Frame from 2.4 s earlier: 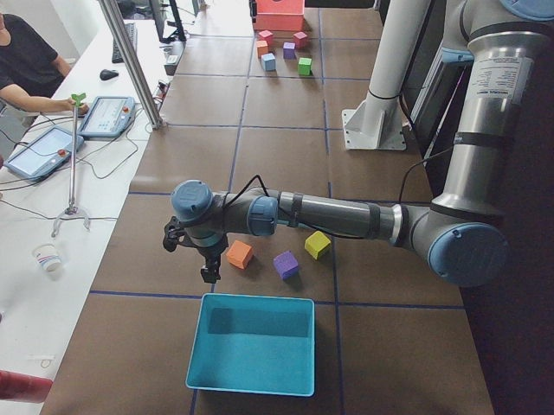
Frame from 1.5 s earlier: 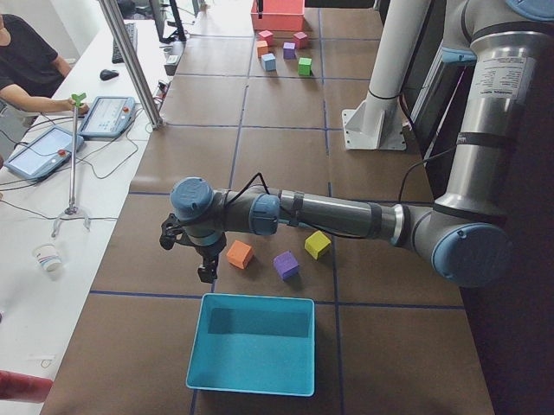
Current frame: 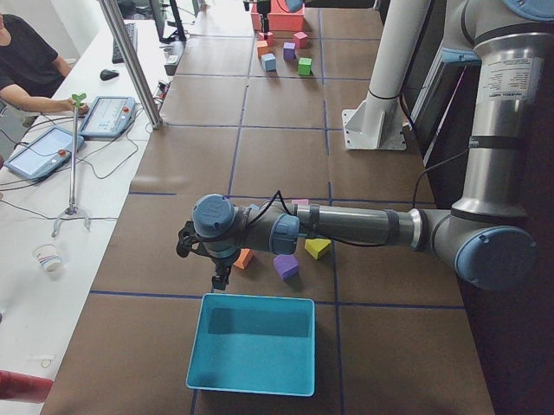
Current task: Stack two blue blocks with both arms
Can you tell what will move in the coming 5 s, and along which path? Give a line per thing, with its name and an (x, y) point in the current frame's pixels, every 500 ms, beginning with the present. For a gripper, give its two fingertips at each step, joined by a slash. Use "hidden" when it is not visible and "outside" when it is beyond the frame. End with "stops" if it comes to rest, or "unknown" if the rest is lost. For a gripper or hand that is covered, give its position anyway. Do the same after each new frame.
light blue block: (268, 61) (268, 61) (268, 61) (269, 62) (269, 64) (265, 68) (263, 96) (264, 111) (267, 119) stops
robot's left gripper: (226, 283)/(235, 253) (227, 283)/(235, 253) (227, 283)/(236, 253) (229, 278)/(237, 248) (232, 274)/(239, 243) (232, 272)/(240, 241) (234, 267)/(240, 236) (236, 267)/(241, 237) (237, 268)/(242, 238) (237, 267)/(242, 237) (235, 254)/(243, 226)
robot's right gripper: (265, 40)/(262, 33) (268, 53)/(266, 44) (269, 62)/(265, 53) (272, 67)/(267, 58) (272, 64)/(269, 59) (266, 76)/(265, 71) (262, 105)/(265, 99) (264, 119)/(266, 113) (269, 124)/(271, 118) (272, 126)/(273, 118) (270, 109)/(272, 99)

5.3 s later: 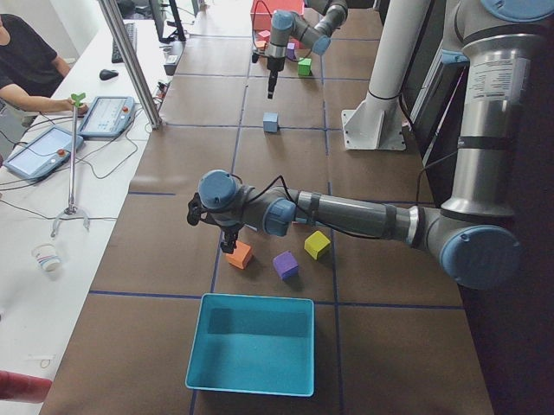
light blue block: (255, 217) (255, 217) (255, 217) (255, 217) (255, 218) (256, 218) (254, 211) (250, 191) (252, 156) (256, 117) (261, 115)
robot's left gripper: (239, 229)/(246, 204) (234, 216)/(243, 196) (239, 220)/(251, 202) (244, 222)/(256, 205) (246, 223)/(258, 206) (250, 226)/(262, 209) (252, 228)/(261, 213) (249, 209)/(255, 199) (249, 160)/(252, 150) (258, 125)/(259, 117) (263, 119)/(263, 111)
robot's right gripper: (268, 80)/(269, 73) (267, 70)/(268, 63) (266, 72)/(267, 64) (266, 73)/(267, 65) (266, 73)/(267, 65) (266, 74)/(267, 66) (266, 74)/(267, 66) (266, 73)/(267, 65) (259, 61)/(260, 53) (257, 48)/(258, 40) (257, 47)/(258, 40)

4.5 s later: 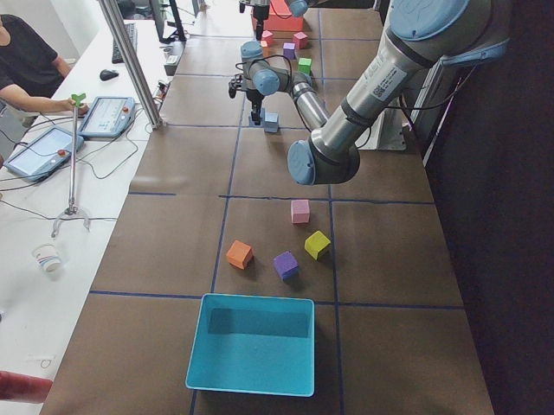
light blue block: (256, 118) (260, 116) (265, 113) (267, 112) stops
robot's left gripper: (257, 126)/(259, 118) (262, 119)/(263, 111) (267, 118)/(267, 111) (268, 120)/(268, 113) (269, 119)/(269, 111) (271, 119)/(272, 112) (273, 119)/(273, 112) (273, 120)/(273, 111) (274, 113)/(275, 100) (269, 108)/(272, 93) (247, 154)/(257, 139)
robot's right gripper: (257, 48)/(258, 41) (257, 47)/(258, 40) (257, 47)/(258, 40) (257, 47)/(258, 40) (257, 47)/(258, 40) (257, 48)/(258, 41) (257, 48)/(258, 41) (257, 48)/(258, 41) (257, 49)/(258, 41) (255, 44)/(256, 37) (252, 24)/(251, 16)

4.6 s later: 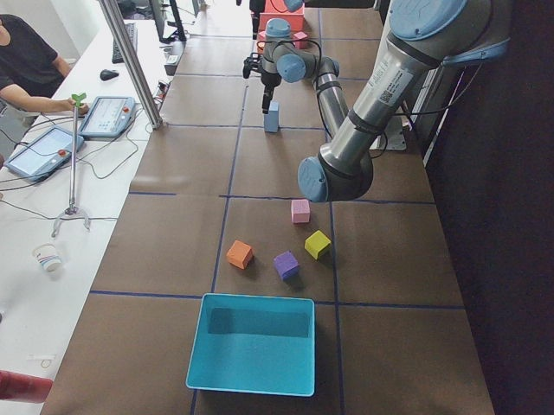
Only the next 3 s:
robot's left gripper: (265, 113)/(269, 98) (241, 169)/(253, 153) (214, 246)/(229, 222) (217, 261)/(229, 234) (222, 267)/(232, 239) (226, 272)/(236, 244) (231, 276)/(241, 247)
robot's right gripper: (254, 40)/(254, 33) (253, 20)/(252, 14) (259, 12)/(258, 6) stops

